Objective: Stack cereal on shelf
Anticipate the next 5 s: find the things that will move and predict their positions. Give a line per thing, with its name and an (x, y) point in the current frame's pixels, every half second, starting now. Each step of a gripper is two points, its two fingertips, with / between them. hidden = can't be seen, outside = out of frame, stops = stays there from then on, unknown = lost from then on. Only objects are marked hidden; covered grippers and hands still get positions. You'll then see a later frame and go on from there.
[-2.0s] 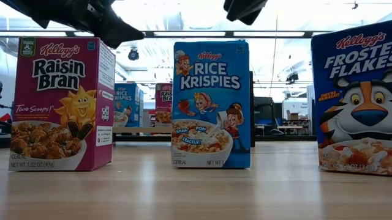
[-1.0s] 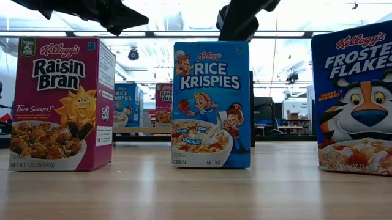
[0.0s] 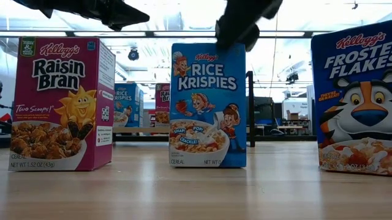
light blue Rice Krispies box: (208, 105) (208, 105) (207, 103) (197, 78) (162, 48) (152, 75) (155, 99) stops
robot's left gripper: (148, 18)/(148, 18) (148, 16)/(148, 16) (147, 16)/(147, 16) (143, 11)/(143, 11) (136, 1)/(136, 1) (136, 7)/(136, 7) stops
robot's right gripper: (224, 52)/(218, 72) (224, 73)/(220, 84) (224, 74)/(220, 83) (213, 50)/(212, 62) (175, 31)/(176, 37) (161, 63)/(162, 65) (163, 85)/(165, 86) (163, 86)/(165, 86) (162, 85)/(165, 86) (159, 81)/(162, 82) (168, 63)/(169, 64)

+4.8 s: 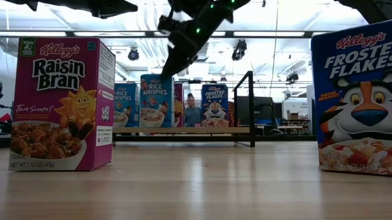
robot's left gripper: (137, 9)/(137, 9) (138, 10)/(138, 10) (146, 15)/(146, 15) (161, 23)/(161, 23) (162, 38)/(162, 38) (162, 53)/(161, 50) (162, 67)/(159, 66) (163, 75)/(160, 76) (162, 79)/(159, 79) (162, 83)/(159, 83) (160, 86)/(157, 87)
robot's right gripper: (162, 77)/(164, 77) (187, 52)/(187, 54) (211, 57)/(210, 60) (224, 50)/(223, 52) (238, 36)/(235, 39) stops

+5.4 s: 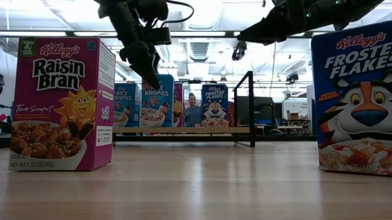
light blue Rice Krispies box: (157, 101) (143, 96) (134, 96) (128, 98) (121, 100) stops
robot's left gripper: (160, 86)/(158, 87) (148, 83)/(144, 83) (134, 82)/(129, 82) (126, 85)/(122, 86) (123, 86)/(119, 87) (124, 86)/(120, 87) (123, 85)/(118, 87) (129, 73)/(125, 74) (148, 66)/(148, 65) (145, 79)/(144, 79) (138, 81)/(137, 81)

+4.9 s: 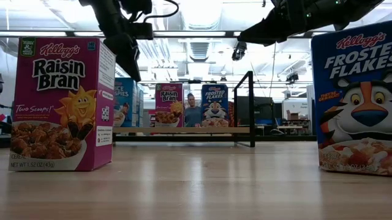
robot's left gripper: (139, 81)/(139, 81) (138, 80)/(137, 80) (149, 52)/(148, 51) (150, 22)/(150, 20) (142, 17)/(142, 15) (141, 19)/(141, 17) (141, 19)/(141, 18) (141, 19)/(141, 18) (141, 19)/(141, 18) (141, 21)/(141, 20) (142, 23)/(141, 22)
robot's right gripper: (239, 35)/(237, 38) (239, 35)/(237, 38) (239, 34)/(237, 39) (242, 11)/(238, 21) (235, 7)/(233, 23) (276, 39)/(280, 52) (301, 23)/(307, 39) outside/(364, 29) (358, 23)/(343, 49) (352, 42)/(338, 62) (348, 57)/(334, 72)

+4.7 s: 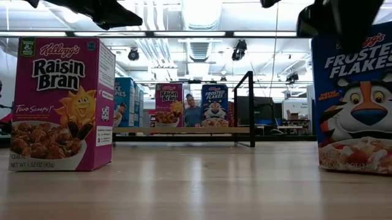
dark blue Frosted Flakes box: (361, 99) (360, 99) (309, 73) (237, 67) (208, 86) (209, 100) (209, 100) (209, 100) (209, 100) (214, 101) (217, 101)
robot's right gripper: (352, 55)/(336, 72) (347, 57)/(334, 71) (296, 34)/(289, 52) (215, 35)/(211, 41) (213, 61)/(209, 61) (210, 62)/(206, 63) (202, 68)/(199, 70) (205, 77)/(200, 79) (204, 78)/(200, 79) (212, 83)/(210, 83) (213, 83)/(212, 84)

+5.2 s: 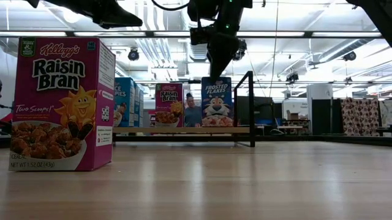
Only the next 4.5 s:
robot's left gripper: (142, 24)/(141, 23) (142, 24)/(141, 23) (142, 24)/(141, 23) (142, 24)/(141, 23) (141, 24)/(141, 22) (143, 14)/(142, 12) outside (139, 10)/(138, 5) (112, 22)/(111, 13) (95, 35)/(84, 8)
robot's right gripper: (212, 83)/(211, 83) (212, 83)/(212, 84) (213, 83)/(212, 84) (214, 75)/(213, 77) (215, 36)/(213, 41) (217, 16)/(213, 21) outside outside outside outside

